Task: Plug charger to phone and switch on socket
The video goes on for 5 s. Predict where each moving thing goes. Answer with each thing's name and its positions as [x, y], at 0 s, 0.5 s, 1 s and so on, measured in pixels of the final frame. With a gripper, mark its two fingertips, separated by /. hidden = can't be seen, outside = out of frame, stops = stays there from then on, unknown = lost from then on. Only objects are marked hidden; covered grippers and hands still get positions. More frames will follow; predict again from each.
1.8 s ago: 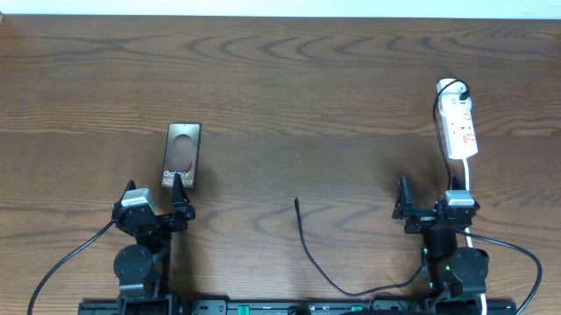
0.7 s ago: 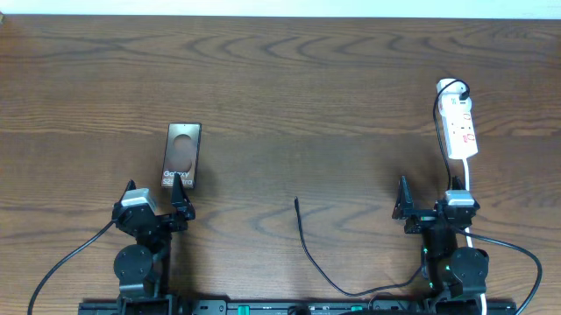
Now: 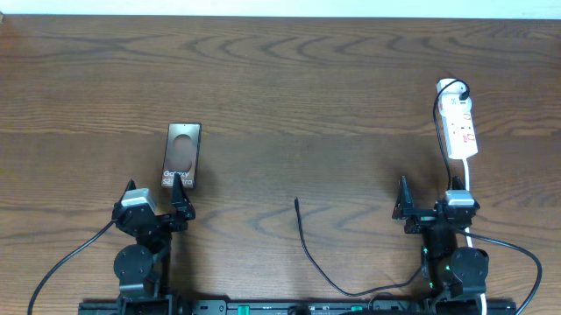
robot's left gripper: [138, 183]/[178, 177] [138, 183]/[178, 177] [138, 183]/[178, 177] [140, 183]/[181, 178] [122, 160]/[168, 153] [143, 134]/[184, 132] [162, 150]/[201, 147] [163, 139]/[201, 136] [166, 152]/[204, 149] stops

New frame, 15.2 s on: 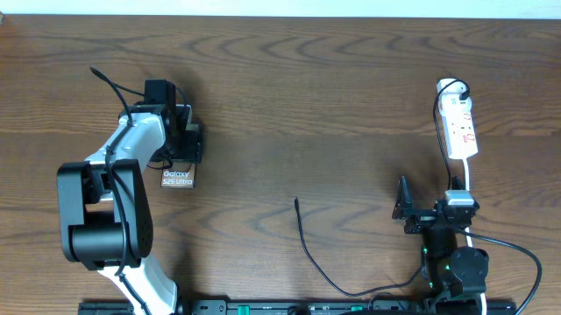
Galaxy S25 Ultra phone: [181, 155] [180, 143] [204, 139] [224, 138] [245, 136] [245, 136] [244, 136] [217, 156] [202, 168] stops
robot's left gripper: [170, 155]/[197, 156] [169, 140]/[197, 140] [196, 142]/[221, 134] [226, 147]/[239, 123] [243, 147]/[246, 115] [245, 147]/[246, 114] [241, 145]/[244, 113] [201, 173]/[213, 144] [189, 177]/[202, 150] [192, 178]/[205, 150] [194, 177]/[205, 149]
robot's right gripper: [403, 179]/[451, 178] [403, 179]/[451, 178] [403, 179]/[451, 178] [403, 179]/[451, 178] [403, 179]/[451, 178] [403, 179]/[451, 178] [403, 179]/[451, 178] [403, 179]/[451, 178] [405, 178]/[453, 179] [390, 179]/[435, 170] [376, 149]/[417, 138]

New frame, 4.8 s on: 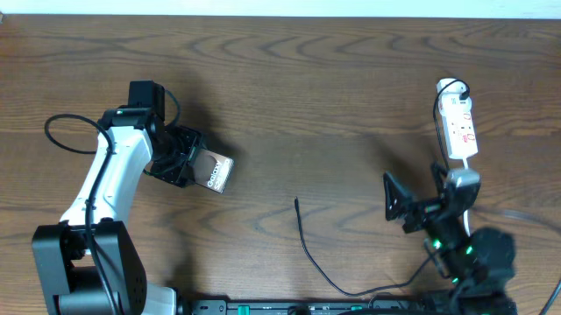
Galaxy S25 Ultra phone: [203, 166] [203, 165] [205, 165] [212, 166] [224, 166] [240, 164] [245, 164] [245, 164] [245, 165] [245, 166] [243, 168]
robot's left gripper: [193, 177]/[206, 149] [194, 176]/[205, 148] [195, 177]/[205, 148] [208, 180]/[215, 150] [217, 180]/[219, 150] [228, 180]/[228, 150] [233, 180]/[234, 150] stops
robot's right gripper: [386, 173]/[429, 164] [344, 107]/[369, 93] [297, 120]/[315, 128] [244, 156]/[263, 156] [234, 163]/[255, 164] [226, 170]/[244, 171] [231, 169]/[240, 169] [232, 169]/[240, 169] [233, 169]/[239, 170] stops

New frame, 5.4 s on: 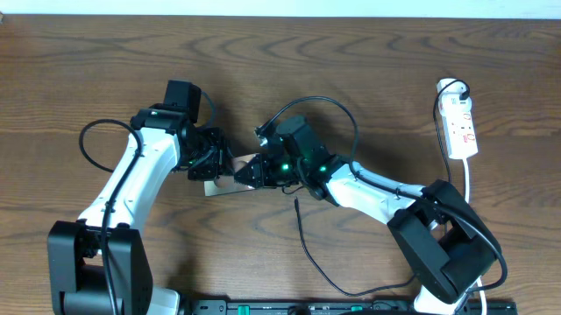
Galaxy S25 Ultra phone: [237, 175] [249, 167] [272, 137] [286, 114] [290, 102] [280, 103] [256, 109] [239, 119] [235, 124] stops
robot's left gripper: [231, 173]/[233, 158] [231, 184]/[235, 148] [227, 167]/[239, 130] [230, 147]/[246, 115] [239, 132]/[251, 102] [234, 124]/[234, 97] [232, 131]/[225, 102] [230, 128]/[221, 98] [227, 121]/[223, 106] [226, 123]/[223, 112] [223, 121]/[221, 111]
robot's right gripper: [237, 176]/[237, 176] [245, 169]/[245, 170] [279, 144]/[280, 144] [292, 108]/[292, 108] [298, 104]/[298, 105] [290, 104]/[290, 105] [260, 112]/[260, 112] [244, 119]/[244, 120] [234, 126]/[234, 126] stops

